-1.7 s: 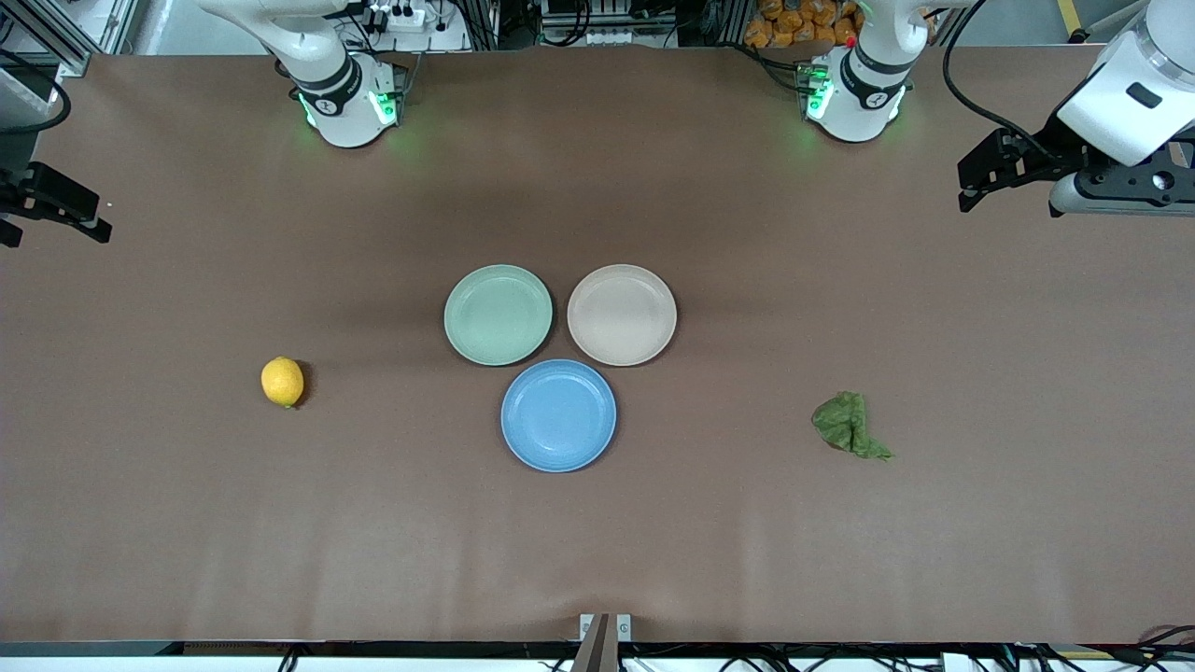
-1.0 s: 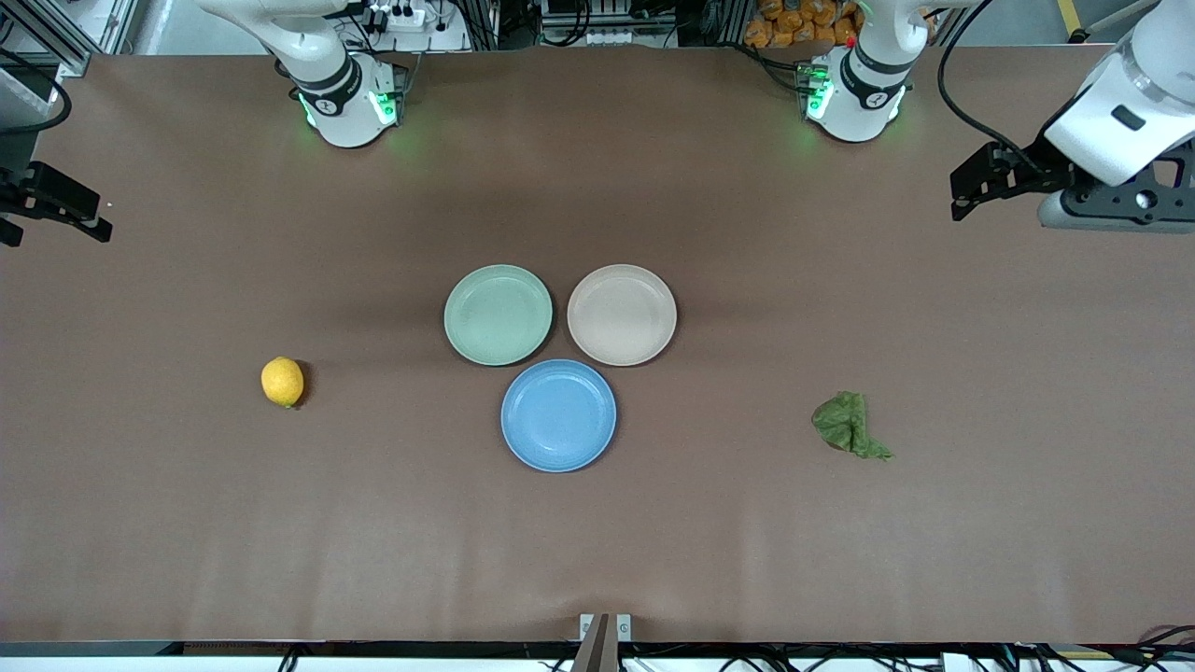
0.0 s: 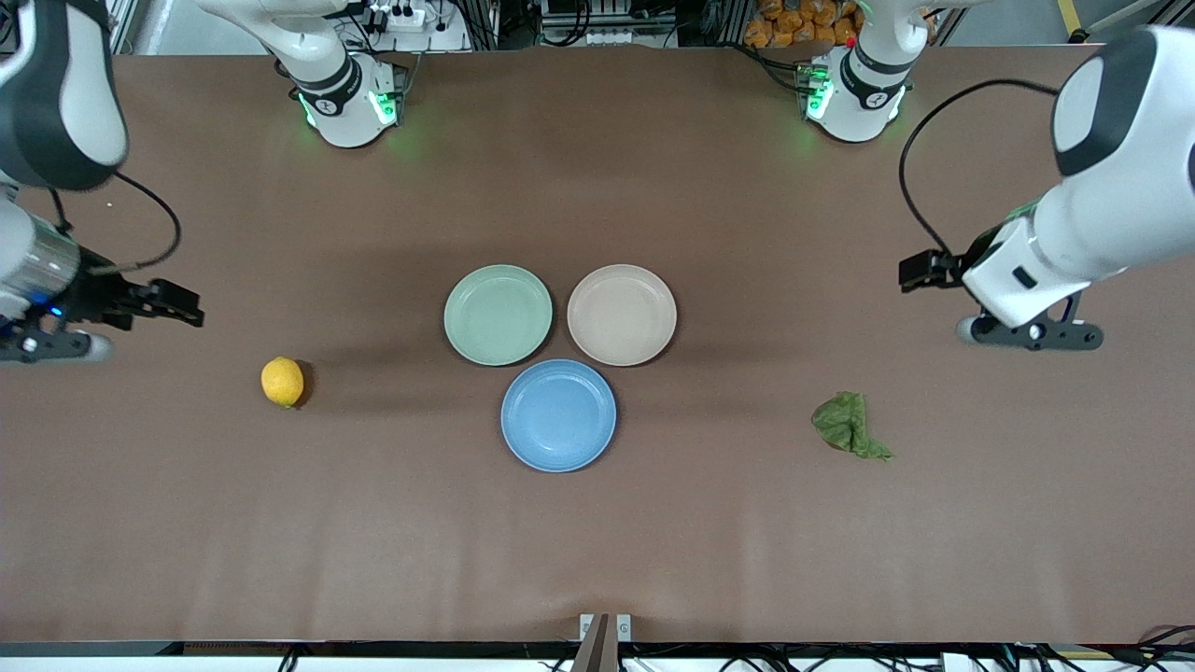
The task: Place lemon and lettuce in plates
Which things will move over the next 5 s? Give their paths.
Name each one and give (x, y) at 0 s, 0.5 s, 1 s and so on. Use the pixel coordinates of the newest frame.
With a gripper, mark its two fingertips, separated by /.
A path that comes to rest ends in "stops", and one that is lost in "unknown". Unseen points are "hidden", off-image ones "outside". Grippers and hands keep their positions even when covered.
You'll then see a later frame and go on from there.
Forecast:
yellow lemon: (282, 383) (282, 383) (282, 383) (282, 383) (283, 384) (286, 385) (297, 386) (319, 388) (400, 388) (493, 399) (549, 409)
green lettuce leaf: (850, 426) (850, 426) (850, 426) (850, 426) (850, 426) (849, 425) (848, 423) (850, 422) (850, 425) (850, 401) hidden
robot's left gripper: (905, 287)/(974, 292) (874, 353)/(934, 355) (861, 403)/(915, 396) (847, 431)/(895, 417) (844, 433)/(891, 418) (838, 437)/(884, 422) (832, 438)/(878, 423) (839, 437)/(853, 433) (846, 439)/(848, 438) (823, 408)/(825, 408) (741, 356)/(743, 355)
robot's right gripper: (134, 323)/(199, 319) (187, 355)/(245, 350) (218, 368)/(271, 362) (239, 380)/(288, 376) (259, 385)/(306, 382) (264, 389)/(310, 385) (278, 390)/(308, 388) (310, 392)/(339, 394) (397, 391)/(427, 396) (490, 406)/(519, 412) (546, 413)/(573, 417)

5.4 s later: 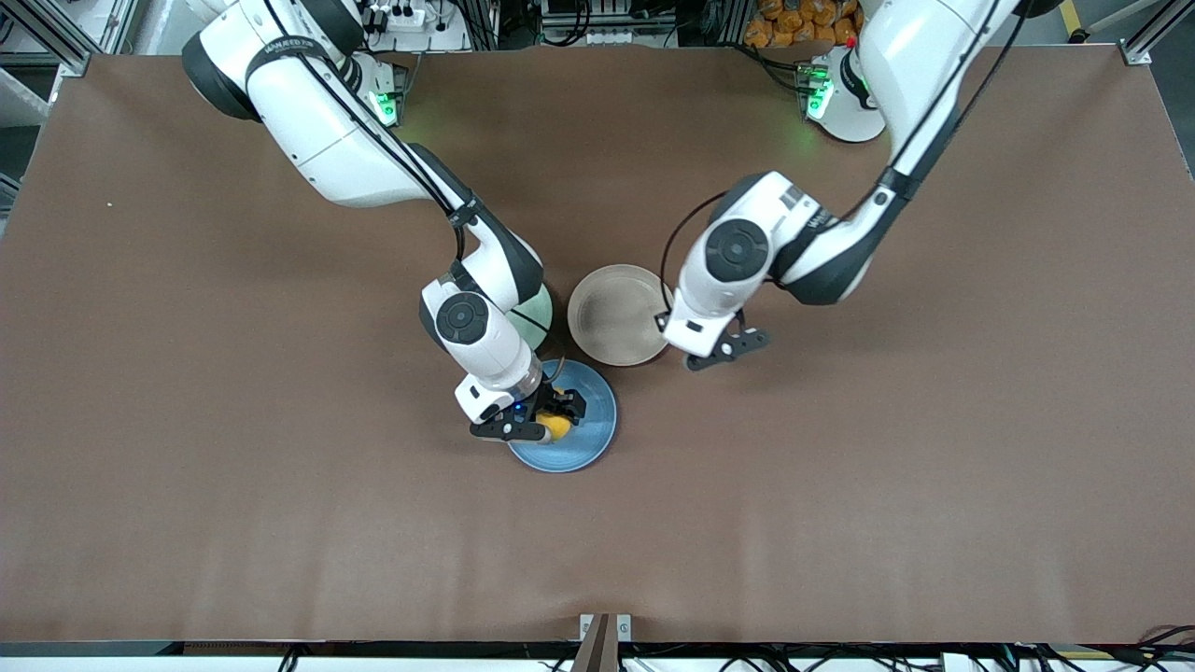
robot's left gripper: (687, 325)/(689, 324) (651, 302)/(653, 301) (629, 294)/(638, 292) (611, 307)/(654, 295) (680, 376)/(726, 350) (762, 425)/(809, 396) (842, 432)/(894, 410) (852, 367)/(907, 355) (849, 304)/(906, 296) (881, 289)/(943, 283) (930, 289)/(1001, 287)
robot's right gripper: (535, 418)/(576, 420) (517, 411)/(564, 419) (491, 401)/(541, 412) (379, 416)/(434, 419) (292, 388)/(346, 394) (219, 364)/(277, 372) (169, 326)/(234, 327) (116, 268)/(186, 271) (54, 254)/(133, 260) (29, 251)/(109, 259) (27, 250)/(109, 257)

